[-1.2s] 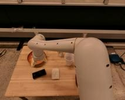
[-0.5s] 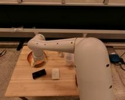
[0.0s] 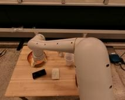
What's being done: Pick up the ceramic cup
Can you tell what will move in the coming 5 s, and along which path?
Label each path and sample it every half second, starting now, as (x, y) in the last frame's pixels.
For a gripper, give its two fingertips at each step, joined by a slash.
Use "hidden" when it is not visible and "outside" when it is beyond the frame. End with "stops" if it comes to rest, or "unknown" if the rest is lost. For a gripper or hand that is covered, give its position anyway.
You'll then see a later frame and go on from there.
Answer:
translucent plastic cup: (69, 59) (69, 59) (69, 59) (69, 59) (69, 59) (69, 59) (69, 59) (69, 59) (68, 60) (66, 62) (67, 61)
robot's right gripper: (45, 63)/(32, 68) (45, 63)/(32, 68) (45, 63)/(32, 68) (45, 63)/(32, 68) (48, 61)/(35, 67) (57, 59)/(44, 63) (63, 56)/(51, 59) (67, 58)/(54, 60) (67, 62)/(56, 64) (63, 65)/(59, 65) (62, 63)/(61, 63)

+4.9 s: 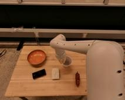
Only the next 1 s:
translucent plastic cup: (67, 62) (68, 58) (70, 55)
robot's right gripper: (62, 64)/(61, 64) (64, 58)/(63, 59) (65, 57)/(64, 57)

